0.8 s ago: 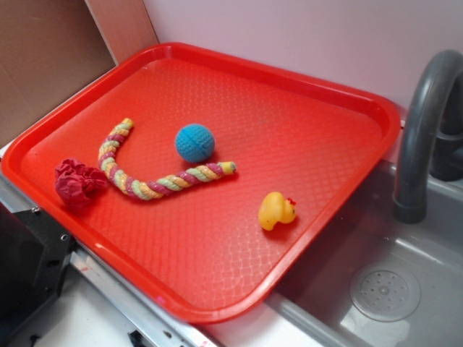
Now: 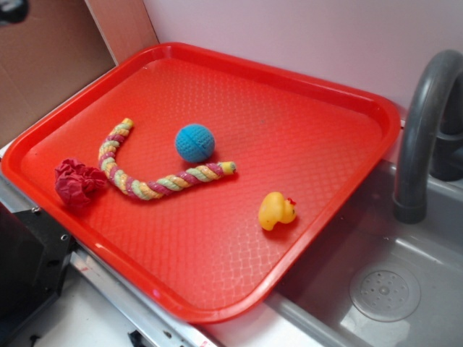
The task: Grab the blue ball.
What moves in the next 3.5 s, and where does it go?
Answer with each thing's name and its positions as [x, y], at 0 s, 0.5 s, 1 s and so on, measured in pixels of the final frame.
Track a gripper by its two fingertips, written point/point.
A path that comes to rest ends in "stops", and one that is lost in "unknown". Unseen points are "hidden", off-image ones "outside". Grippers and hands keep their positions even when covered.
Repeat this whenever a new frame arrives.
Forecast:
blue ball: [195, 143] [195, 143] [195, 143] [195, 143] [193, 144] [192, 145] [152, 99] [89, 28]
robot's right gripper: outside/[24, 15] [72, 66]/[139, 46] [131, 96]/[191, 76] [166, 136]/[222, 122] [176, 152]/[230, 141] [183, 154]/[220, 146] [157, 110]/[185, 109] [103, 33]/[126, 31]

